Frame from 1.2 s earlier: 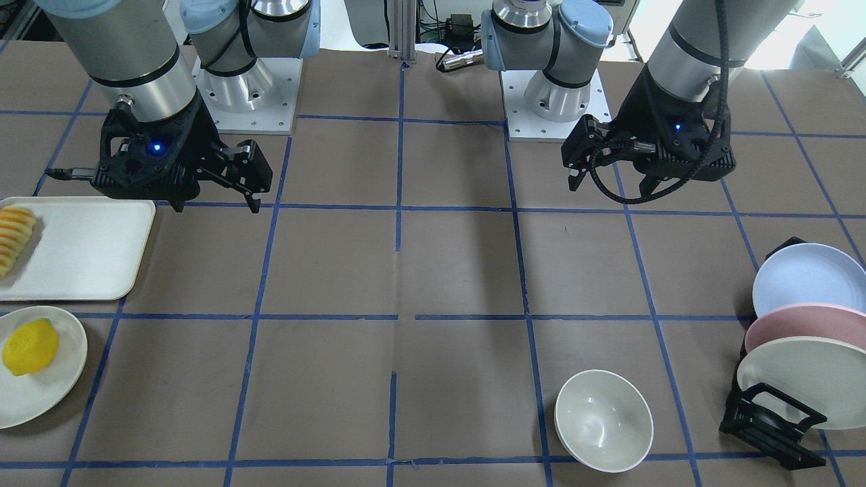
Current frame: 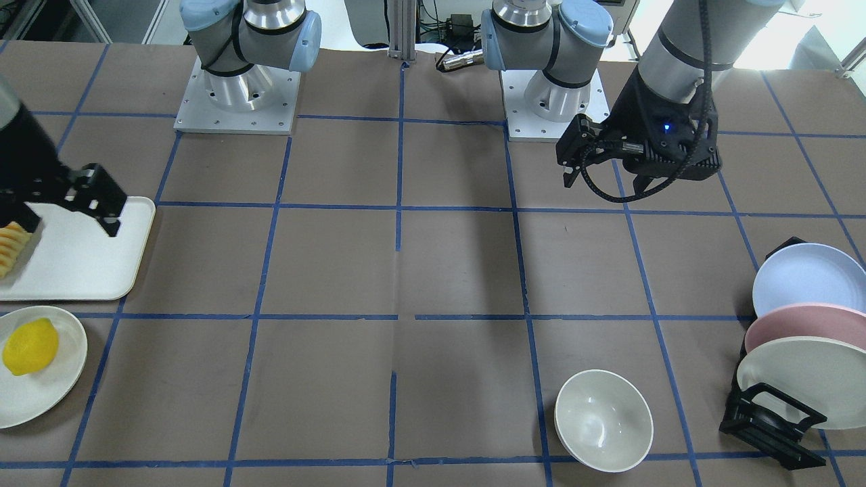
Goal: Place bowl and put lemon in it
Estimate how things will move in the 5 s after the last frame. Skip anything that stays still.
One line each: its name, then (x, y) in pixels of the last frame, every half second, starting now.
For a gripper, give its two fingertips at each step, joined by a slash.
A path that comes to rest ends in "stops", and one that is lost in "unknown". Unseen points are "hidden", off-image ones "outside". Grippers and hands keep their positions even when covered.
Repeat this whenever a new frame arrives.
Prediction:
white bowl: (604, 421) (604, 421) (603, 420) (596, 414) (589, 409) (561, 392) (485, 350) (410, 309) (397, 302) stops
yellow lemon: (30, 346) (30, 346) (29, 346) (20, 346) (11, 346) (25, 337) (92, 305) (159, 273) (233, 280) (308, 294) (362, 304)
robot's left gripper: (631, 191)/(568, 185) (643, 275)/(580, 272) (658, 392)/(601, 385) (653, 424)/(601, 418) (633, 421)/(618, 420) (609, 397)/(609, 397) (494, 342)/(494, 342) (440, 314)/(440, 314) (456, 313)/(438, 311) (506, 289)/(451, 284) (552, 242)/(493, 234)
robot's right gripper: (118, 232)/(44, 229) (21, 301)/outside (43, 339)/outside (66, 342)/(13, 354) (62, 348)/(24, 356) (30, 334)/outside (54, 289)/(9, 292) (181, 271)/(138, 269) (265, 286)/(224, 283) (328, 301)/(290, 300) (393, 305)/(359, 304)

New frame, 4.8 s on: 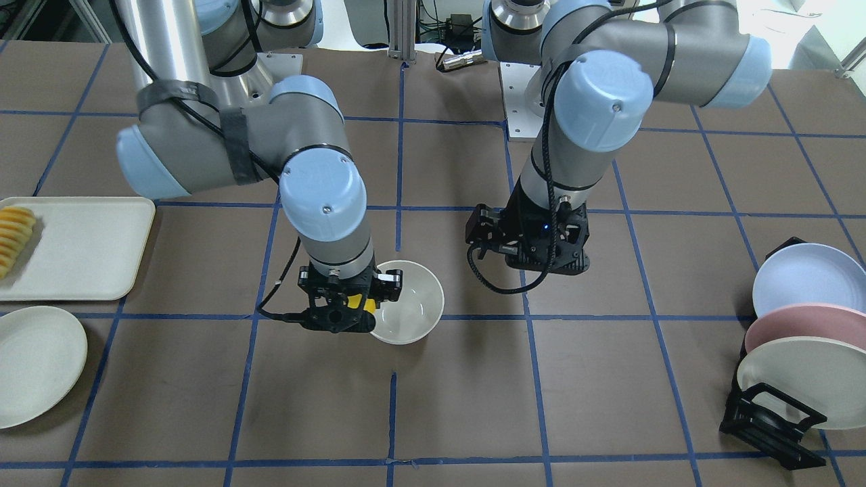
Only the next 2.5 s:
yellow lemon: (357, 303) (372, 305) (388, 308) (399, 310) stops
robot's left gripper: (540, 260)/(481, 254) (586, 221)/(525, 214) (622, 208)/(558, 202) stops
robot's right gripper: (376, 300)/(341, 299) (413, 308)/(380, 309) (415, 306)/(384, 308) (421, 298)/(371, 302) (377, 249)/(317, 251) (275, 186)/(206, 189)

